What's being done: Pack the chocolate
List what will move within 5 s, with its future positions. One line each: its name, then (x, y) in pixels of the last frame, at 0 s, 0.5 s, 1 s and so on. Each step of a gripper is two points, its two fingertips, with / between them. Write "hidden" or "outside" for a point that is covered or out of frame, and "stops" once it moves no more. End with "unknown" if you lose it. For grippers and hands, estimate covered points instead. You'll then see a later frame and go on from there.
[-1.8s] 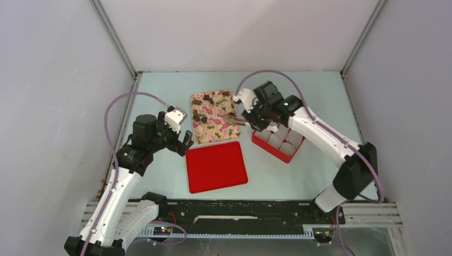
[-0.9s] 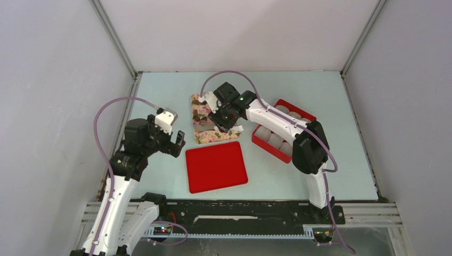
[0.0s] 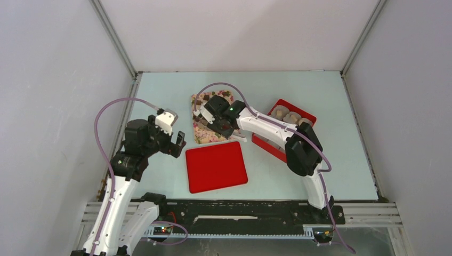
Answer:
metal tongs with white handle: (223, 132) (226, 132) (236, 130) (260, 125) (292, 125) (291, 130) (290, 131) (291, 126) (279, 121) (262, 117) (245, 113)
round white chocolate: (204, 123) (205, 123) (216, 121) (240, 115) (275, 112) (273, 119) (273, 121) stops
robot's right gripper: (226, 135)/(229, 130) (227, 135)/(230, 130) (235, 132)/(238, 127) (266, 125)/(270, 121) (295, 129)/(299, 126) (293, 133)/(297, 131) (292, 134)/(297, 131) (293, 131)/(298, 128) (281, 126)/(285, 122) (252, 114)/(256, 109) (245, 116)/(249, 111)

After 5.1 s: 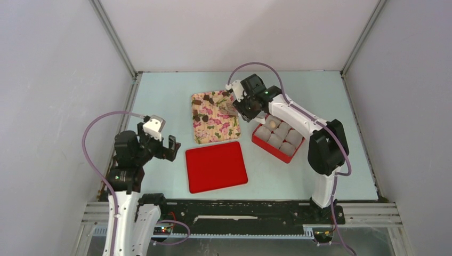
metal tongs with white handle: (244, 113) (244, 113) (244, 112) (244, 112) (267, 118) (290, 124) (295, 130) (301, 136) stops
round white chocolate: (228, 109) (228, 109) (228, 108) (227, 107) (249, 109) (271, 111) (276, 119) (281, 126) (281, 128) (281, 129) (282, 132)
robot's left gripper: (160, 135)/(179, 143) (160, 135)/(179, 143) (160, 135)/(179, 143) (161, 136)/(180, 144) (162, 136)/(181, 144) (186, 141)/(200, 153) stops
robot's right gripper: (245, 118)/(249, 113) (247, 117)/(252, 112) (247, 116)/(250, 112) (247, 117)/(250, 113) (260, 118)/(264, 113) (303, 129)/(308, 126) (308, 140)/(313, 138) (303, 141)/(308, 138) stops

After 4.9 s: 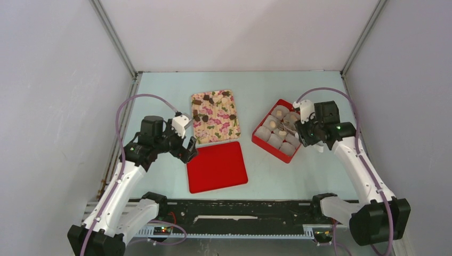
metal tongs with white handle: (301, 136) (287, 125) (247, 113) (239, 104) (239, 103) (240, 103) (241, 103) (250, 105) (292, 124) (312, 136) (311, 139)
round white chocolate: (227, 98) (227, 98) (227, 98) (227, 98) (227, 98) (227, 98) (227, 97) (233, 98) (276, 115) (296, 128) (295, 133)
robot's left gripper: (184, 140)/(198, 152) (183, 140)/(197, 152) (172, 137)/(189, 148) stops
robot's right gripper: (300, 140)/(306, 137) (289, 129)/(295, 125) (250, 117)/(254, 112) (240, 109)/(245, 104) (241, 109)/(246, 104) (242, 107)/(247, 102) (242, 106)/(245, 103) (250, 105)/(253, 102) (297, 127)/(301, 125) (313, 137)/(318, 135) (311, 142)/(316, 139)

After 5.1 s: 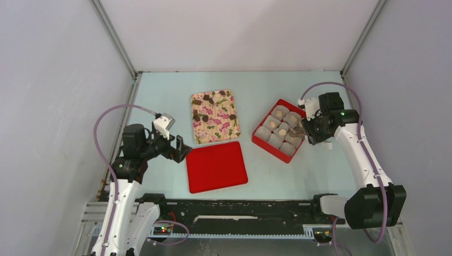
metal tongs with white handle: (311, 139) (293, 127) (249, 111) (233, 102) (231, 104) (231, 107) (233, 110) (240, 112) (272, 128) (290, 140) (286, 143)
round white chocolate: (215, 100) (215, 100) (215, 100) (215, 100) (215, 100) (215, 100) (215, 100) (218, 102) (249, 117) (267, 128) (263, 135)
robot's right gripper: (311, 141)/(316, 138) (294, 130)/(299, 126) (251, 114)/(255, 109) (235, 105)/(239, 102) (233, 105)/(237, 102) (232, 110)/(236, 106) (234, 115)/(238, 112) (242, 113)/(246, 109) (281, 134)/(285, 130) (294, 147)/(298, 143) (288, 146)/(292, 143)

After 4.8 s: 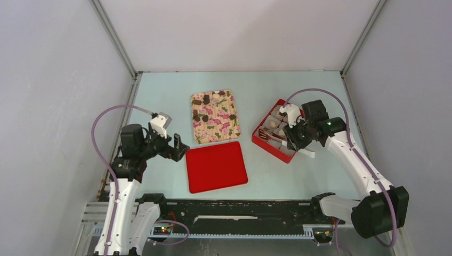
metal tongs with white handle: (286, 143) (285, 142) (288, 135) (262, 115) (239, 107) (236, 104) (232, 103) (231, 105) (240, 116) (245, 126) (278, 124)
round white chocolate: (215, 95) (215, 95) (215, 95) (215, 95) (215, 95) (215, 95) (215, 95) (215, 95) (222, 105) (226, 117) (257, 109)
robot's right gripper: (289, 146)/(293, 143) (287, 145)/(292, 141) (290, 139)/(295, 135) (263, 115)/(267, 111) (242, 112)/(246, 108) (239, 108)/(243, 104) (235, 107)/(239, 104) (233, 109)/(236, 105) (243, 121)/(246, 117) (248, 128)/(252, 124) (281, 127)/(285, 123)

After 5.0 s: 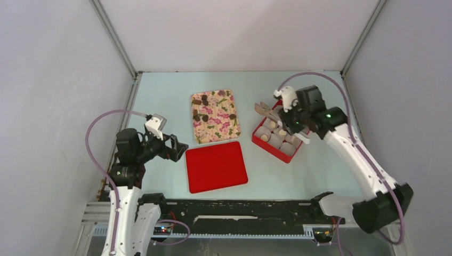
metal tongs with white handle: (282, 124) (300, 144) (301, 150) (299, 151) (299, 151) (299, 151) (298, 150) (299, 141) (293, 127) (273, 116) (260, 108)
round white chocolate: (260, 108) (277, 130) (277, 139) (275, 141) (275, 142) (276, 146) stops
robot's left gripper: (171, 137)/(187, 145) (172, 139)/(188, 145) (171, 139)/(188, 145) (171, 139)/(187, 145) (171, 139)/(187, 145) (171, 139)/(187, 145) (171, 139)/(187, 145) (171, 138)/(188, 145) (182, 116)/(196, 128) (183, 108)/(199, 118) (181, 110)/(196, 124)
robot's right gripper: (284, 128)/(289, 124) (306, 151)/(311, 148) (304, 153)/(308, 150) (302, 154)/(307, 151) (302, 155)/(306, 151) (301, 154)/(306, 150) (300, 153)/(306, 148) (300, 148)/(306, 144) (296, 127)/(300, 123) (275, 117)/(278, 113) (261, 109)/(264, 105)

